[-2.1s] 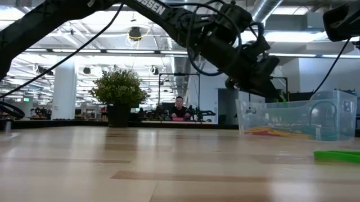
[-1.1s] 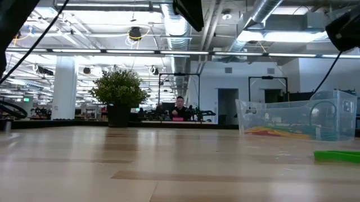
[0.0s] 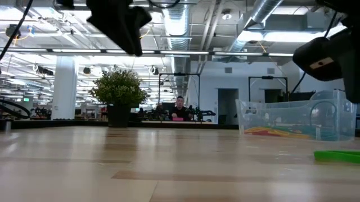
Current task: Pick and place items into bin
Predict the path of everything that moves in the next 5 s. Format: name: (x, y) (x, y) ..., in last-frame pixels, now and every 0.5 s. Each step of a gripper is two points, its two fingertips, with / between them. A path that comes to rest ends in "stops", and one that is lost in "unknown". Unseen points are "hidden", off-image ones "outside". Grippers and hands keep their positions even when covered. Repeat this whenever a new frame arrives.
green rubber band: (344, 156) (333, 151) (339, 155) (339, 155) (339, 155) (338, 155) (338, 155) (323, 131) (297, 91) (285, 81) (286, 101)
robot's left gripper: (140, 55)/(134, 54) (137, 79)/(131, 80) (143, 77)/(136, 78) (143, 78)/(136, 78) (142, 78)/(136, 78) (142, 78)/(137, 78) (142, 78)/(137, 78) (146, 75)/(140, 75) (148, 74)/(142, 73) (146, 75)/(142, 74) (154, 70)/(150, 68)
robot's right gripper: outside/(354, 98) (354, 148)/(337, 146) (342, 147)/(329, 146) (351, 138)/(349, 138) (308, 5)/(308, 6) (358, 142)/(340, 141) (350, 157)/(333, 154) (321, 93)/(320, 93) (288, 33)/(288, 33) (289, 85)/(289, 85) (284, 90)/(283, 89)

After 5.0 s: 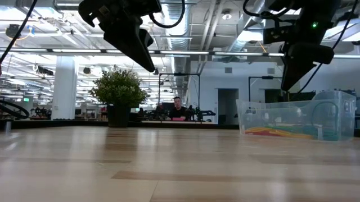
green rubber band: (286, 101) (284, 105) (287, 127) stops
robot's left gripper: (154, 70)/(150, 68) (155, 69)/(155, 67) outside outside outside (88, 2)/outside outside (87, 23)/(81, 15) (87, 42)/(81, 36) stops
robot's right gripper: (284, 90)/(283, 89) (276, 84)/(276, 83) (294, 28)/(293, 31) outside/(312, 5) outside/(308, 5) (309, 10)/(304, 15) (307, 24)/(302, 29) (305, 31)/(301, 35) stops

